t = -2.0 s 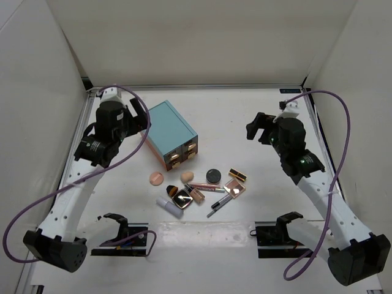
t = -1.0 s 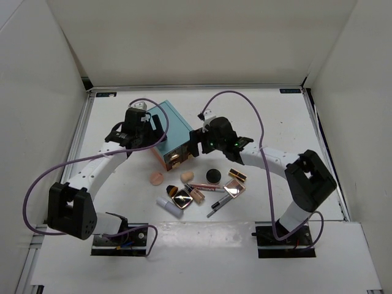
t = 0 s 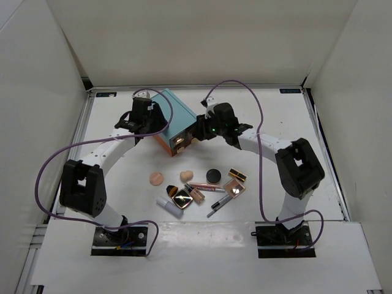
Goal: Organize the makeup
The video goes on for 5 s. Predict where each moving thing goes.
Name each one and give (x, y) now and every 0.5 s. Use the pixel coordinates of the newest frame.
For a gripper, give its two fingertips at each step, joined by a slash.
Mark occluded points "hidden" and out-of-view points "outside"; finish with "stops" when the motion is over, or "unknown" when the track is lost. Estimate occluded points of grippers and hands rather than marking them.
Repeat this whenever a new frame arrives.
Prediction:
clear drawer with gold handle: (186, 121) (202, 135) (206, 138) stops
round black powder jar: (213, 176) (213, 176) (213, 176) (213, 176) hidden hidden hidden hidden hidden (206, 142) (206, 142)
robot's left gripper: (156, 129)/(168, 124) (156, 128)/(168, 123) (149, 128)/(167, 123) (134, 162)/(153, 155) (133, 168)/(151, 160) (133, 169)/(152, 160) (137, 166)/(155, 159) (142, 164)/(161, 160) (153, 167)/(171, 167) (165, 180)/(184, 185) (176, 194)/(193, 202)
robot's right gripper: (194, 134)/(200, 131) (210, 149)/(217, 146) (212, 152)/(229, 144) (210, 175)/(227, 166) (205, 177)/(221, 169) (207, 176)/(219, 171) (194, 148)/(207, 141) (201, 132)/(214, 126) (198, 138)/(215, 129) (209, 134)/(228, 125) (223, 150)/(244, 143)

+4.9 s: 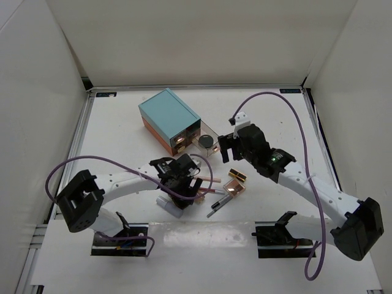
black square compact with gold rim: (182, 198) (181, 198) (181, 198) hidden hidden hidden (205, 138) stops
thin gray makeup pencil: (219, 207) (219, 207) (219, 207) (219, 207) (219, 207) (219, 207) (219, 207) (219, 207) (219, 207) (212, 211) (209, 207)
clear tube with black cap: (221, 202) (221, 202) (221, 202) (221, 202) (221, 202) (221, 202) (221, 202) (221, 202) (220, 202) (214, 205) (210, 203)
lavender bottle: (170, 207) (170, 207) (170, 207) (170, 206) (174, 202) stops
robot's left gripper: (175, 194)/(192, 202) (172, 192)/(189, 201) (173, 193)/(188, 202) (175, 185)/(190, 194) (188, 135)/(205, 141) (198, 130)/(214, 136) (198, 129)/(216, 137) (176, 140)/(197, 146) (163, 158)/(184, 162) (158, 159)/(180, 161) (157, 156)/(178, 157)
robot's right gripper: (221, 150)/(241, 142) (226, 150)/(246, 144) (226, 151)/(246, 145) (227, 150)/(248, 144) (229, 148)/(251, 143) (243, 148)/(265, 146) (243, 160)/(265, 158) (231, 183)/(251, 178) (226, 189)/(245, 183) (226, 187)/(239, 183) (228, 183)/(242, 178)

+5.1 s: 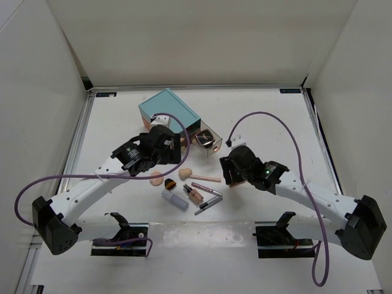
clear drawer with gold handle: (206, 138) (206, 138) (206, 138) (206, 138) (206, 138) (199, 132) (188, 123) (186, 121) (186, 121) hidden hidden
black square compact with gold rim: (205, 138) (205, 138) (205, 138) (205, 138) (205, 138) (199, 132) hidden hidden hidden hidden hidden
square pink blush palette: (235, 179) (210, 142) (203, 134) (203, 135) (203, 135) (197, 129) hidden hidden hidden hidden hidden
robot's left gripper: (156, 154)/(178, 154) (152, 148)/(173, 146) (149, 142)/(169, 137) (152, 133)/(170, 127) (156, 130)/(171, 125) stops
robot's right gripper: (225, 175)/(239, 169) (199, 130)/(212, 122) (197, 134)/(209, 125) (200, 128)/(212, 120) (223, 150)/(228, 148) (211, 146)/(215, 145) (197, 132)/(202, 130) (192, 138)/(204, 132) (176, 141)/(188, 132) (178, 143)/(185, 137) (175, 145)/(185, 137)

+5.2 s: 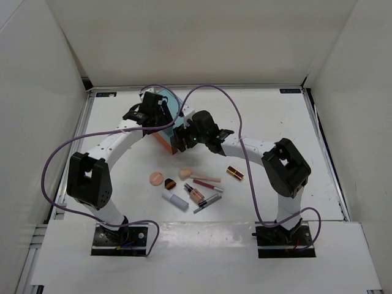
clear drawer with gold handle: (171, 130) (171, 130) (171, 130) (171, 130) (171, 130) (174, 133) (188, 145) stops
black and gold lipstick: (235, 173) (235, 173) (235, 173) (235, 173) (235, 173) (235, 173) (235, 173) (235, 173) (235, 173) (234, 171) (211, 157)
robot's left gripper: (158, 128)/(171, 123) (158, 128)/(171, 123) (158, 128)/(171, 123) (158, 128)/(171, 123) (158, 128)/(171, 123) (159, 128)/(172, 123) (159, 129)/(172, 123) (151, 129)/(170, 123) (136, 161)/(155, 154) (133, 170)/(152, 161) (132, 169)/(152, 160)
robot's right gripper: (173, 144)/(183, 137) (176, 141)/(181, 138) (187, 148)/(193, 145) (174, 140)/(186, 132) (175, 141)/(183, 136) (178, 142)/(184, 138) (193, 158)/(202, 152) (205, 161)/(220, 150) (228, 173)/(238, 165) (235, 176)/(238, 174) (201, 136)/(204, 133)

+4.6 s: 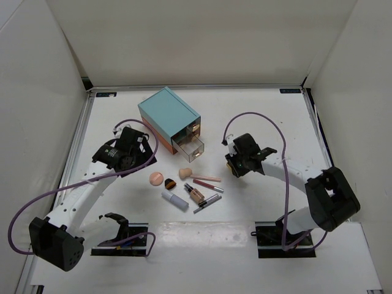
black and gold lipstick: (233, 169) (204, 153) (187, 145) stops
thin gray makeup pencil: (208, 205) (208, 205) (208, 205) (208, 205) (208, 205) hidden hidden hidden hidden hidden (198, 133)
robot's left gripper: (133, 170)/(152, 161) (132, 168)/(152, 160) (132, 166)/(152, 159) (160, 159)/(179, 161) (196, 205)/(205, 215) (195, 207)/(202, 216) (198, 209)/(202, 213) (200, 215)/(200, 216) (213, 190)/(213, 190) (211, 155)/(212, 155) (203, 143)/(203, 142)
robot's right gripper: (233, 173)/(236, 170) (193, 136)/(196, 133) (185, 149)/(194, 140) (202, 131)/(220, 124) (242, 142)/(261, 142) (244, 145)/(263, 145) (245, 148)/(264, 147) (248, 148)/(268, 147) stops

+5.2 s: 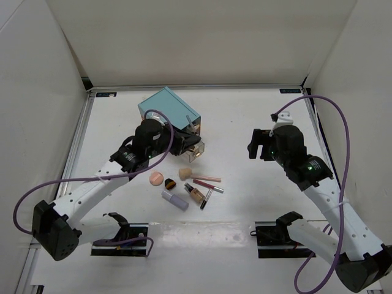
thin gray makeup pencil: (194, 129) (192, 141) (186, 143) (186, 143) (188, 140) stops
slim pink makeup stick: (206, 179) (206, 179) (206, 179) (206, 179) (206, 179) (206, 179) (206, 179) (206, 179) (206, 179) (208, 174) (214, 170)
robot's left gripper: (199, 139)/(200, 138) (195, 146)/(195, 146) (189, 147)/(189, 146) (189, 147)/(190, 146) (191, 145)/(192, 138) (191, 143)/(197, 125) (186, 118)/(202, 109) (158, 142)/(180, 139) (150, 140)/(173, 136) (143, 136)/(166, 131) (141, 129)/(164, 124)
robot's right gripper: (249, 147)/(269, 146) (251, 145)/(271, 146) (252, 145)/(273, 145) (252, 145)/(273, 145) (252, 145)/(274, 145) (246, 150)/(267, 146) (223, 181)/(233, 173) (217, 192)/(224, 183) (212, 191)/(217, 185) (216, 192)/(218, 190) (219, 195)/(220, 194)

